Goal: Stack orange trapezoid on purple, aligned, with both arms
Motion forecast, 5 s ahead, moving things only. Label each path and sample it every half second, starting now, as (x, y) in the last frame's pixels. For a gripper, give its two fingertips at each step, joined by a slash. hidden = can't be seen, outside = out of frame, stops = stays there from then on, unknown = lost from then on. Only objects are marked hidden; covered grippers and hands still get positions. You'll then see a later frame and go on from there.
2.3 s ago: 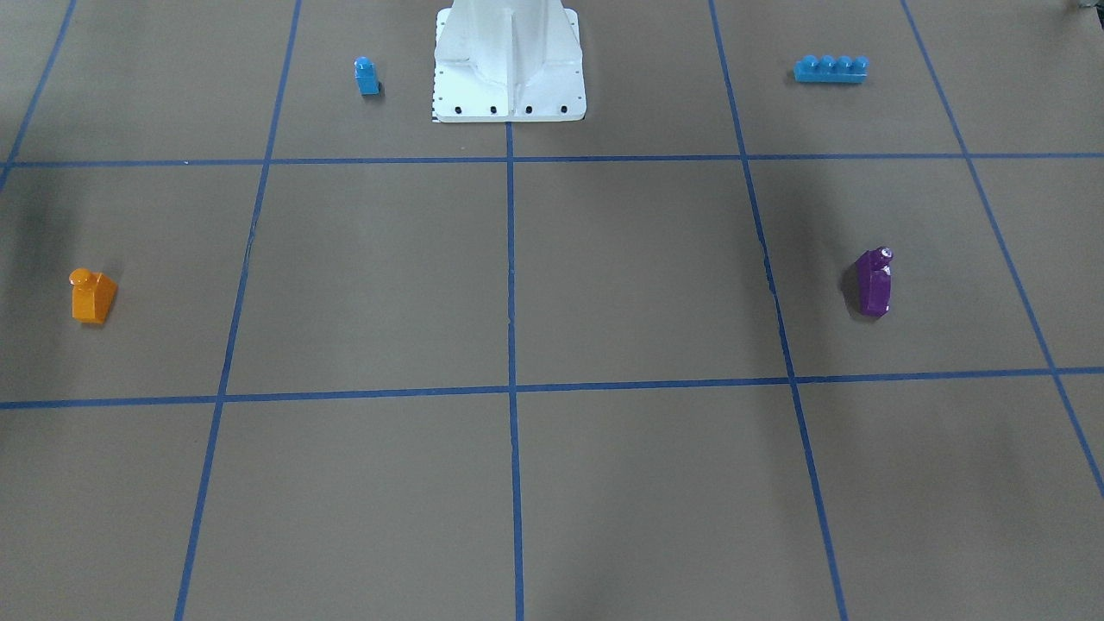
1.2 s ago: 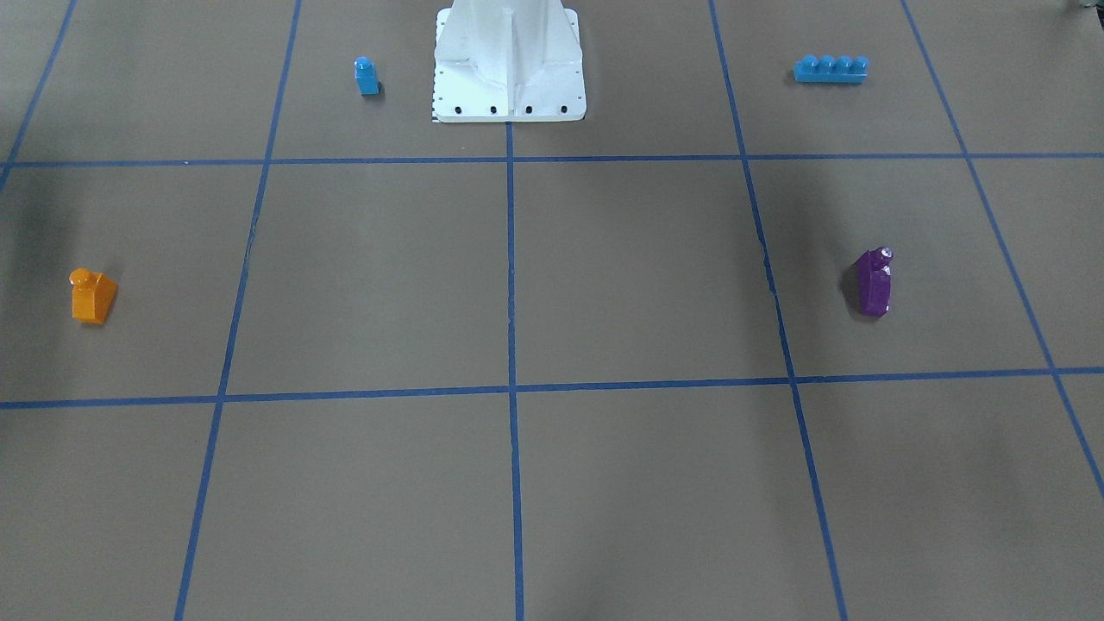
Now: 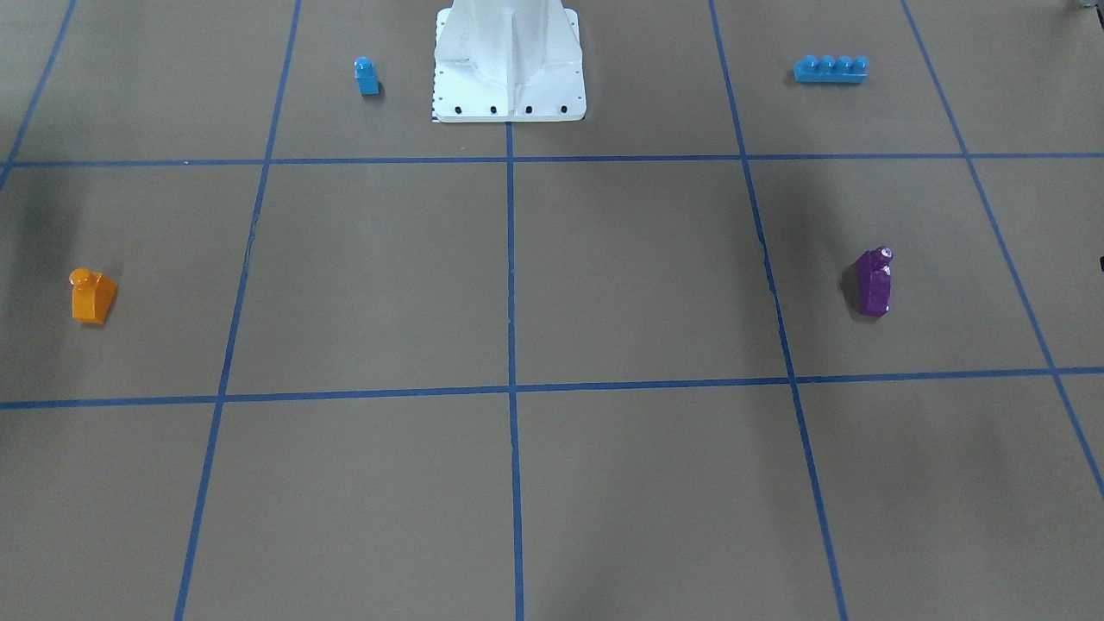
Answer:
robot's left gripper: outside outside/(1102, 267) outside/(1102, 266) outside/(1102, 269) outside/(1102, 269) outside/(1060, 275) (1046, 283)/(982, 268) (969, 270)/(908, 257) (935, 267)/(874, 254) (925, 270)/(866, 257) (916, 276)/(859, 264)

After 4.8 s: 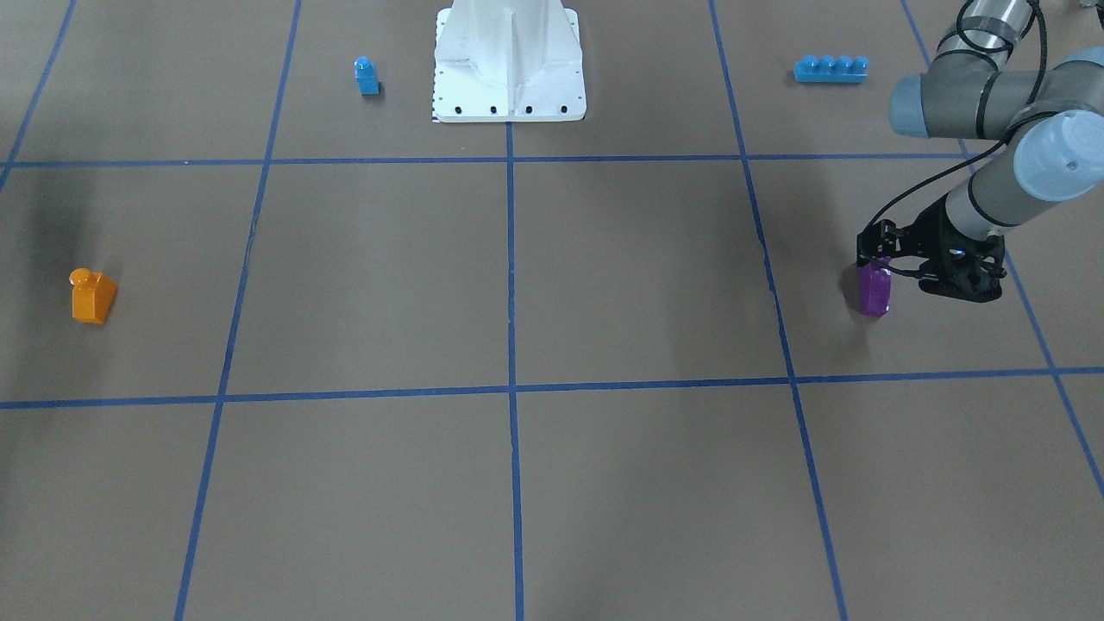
purple trapezoid block: (875, 283) (875, 283) (875, 283) (847, 283) (731, 285) (615, 287) (546, 288) (530, 288) (514, 288) stops
robot's left gripper: (918, 275)/(861, 264) (911, 274)/(856, 264) (897, 272)/(844, 263) (873, 274)/(848, 269) (785, 289)/(764, 286) (622, 265)/(601, 262) (532, 271)/(510, 271) (522, 272)/(501, 272) (521, 271)/(500, 271) (529, 271)/(490, 270) (541, 283)/(480, 282)
robot's right gripper: outside outside outside outside outside outside outside outside outside outside (33, 313)/outside

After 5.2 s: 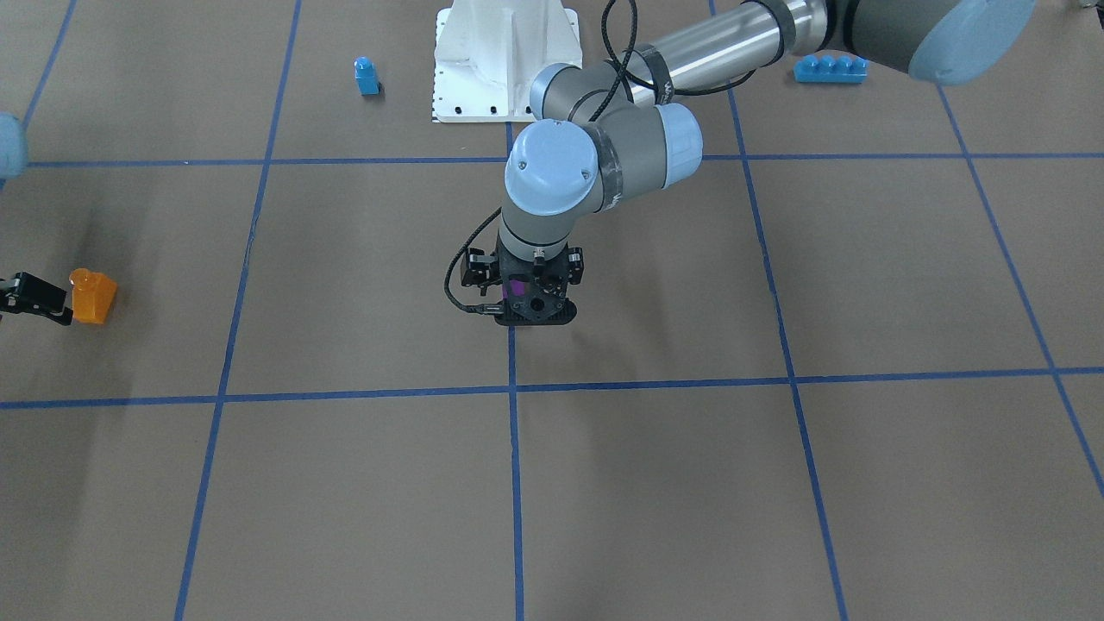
orange trapezoid block: (93, 297) (93, 297) (93, 297) (93, 297) (93, 297) (109, 302) (207, 298) (330, 289) (454, 281) (478, 275) (501, 269)
robot's left gripper: (546, 289)/(483, 288) (553, 295)/(490, 295) (554, 295)/(491, 295) (553, 295)/(490, 295) (554, 295)/(491, 295) (554, 296)/(491, 295) (600, 312)/(534, 311) (715, 322)/(652, 317) (782, 327)/(719, 322) (792, 323)/(729, 319) (791, 322)/(728, 318)
robot's right gripper: (65, 318)/outside (100, 314)/(40, 312) (115, 305)/(56, 302) (118, 297)/(59, 294) (114, 297)/(70, 295) (118, 301)/(96, 300) (197, 316)/(174, 317) (352, 295)/(329, 299) (462, 280)/(439, 285) (500, 271)/(478, 276) (517, 267)/(494, 271)

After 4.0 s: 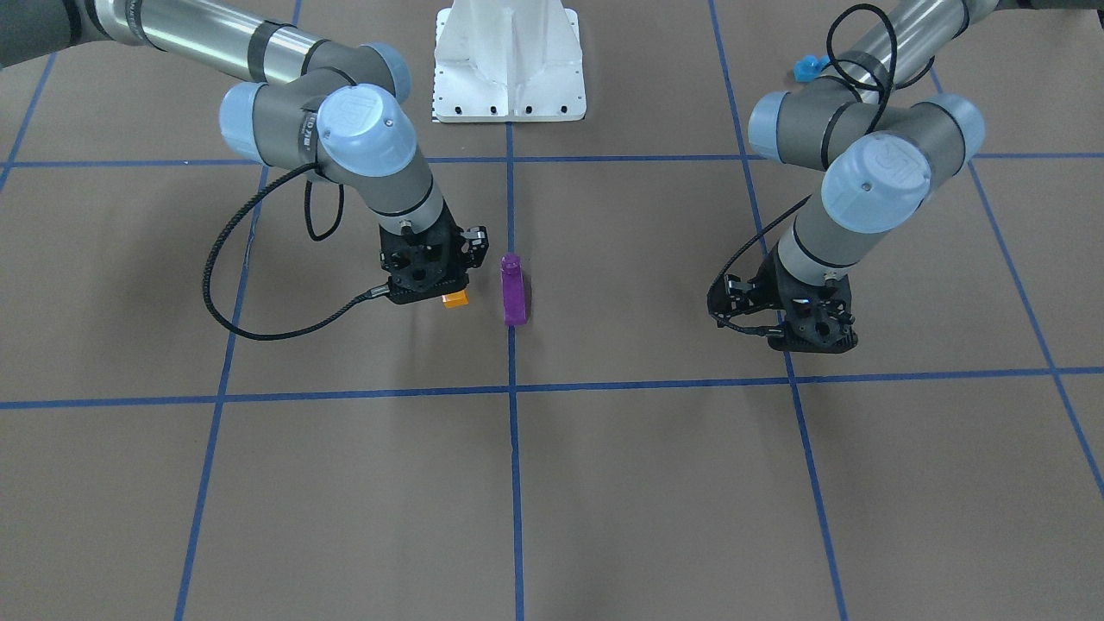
orange trapezoid block: (455, 281) (478, 275) (501, 269) stops
robot's left gripper: (782, 327)/(719, 322) (792, 323)/(729, 319) (791, 322)/(728, 318) (790, 322)/(728, 318) (789, 321)/(726, 317) (788, 321)/(725, 317) (786, 320)/(722, 316) (783, 318)/(720, 314) (788, 317)/(725, 312) (879, 319)/(813, 309) (1036, 315)/(966, 299)
robot's right gripper: (462, 280)/(440, 285) (500, 271)/(478, 276) (517, 267)/(495, 271) (525, 267)/(502, 271) (521, 268)/(499, 271) (521, 268)/(499, 269) (519, 269)/(498, 269) (524, 271)/(491, 272) (527, 264)/(466, 267) (375, 290)/(309, 297) (120, 315)/(42, 327)

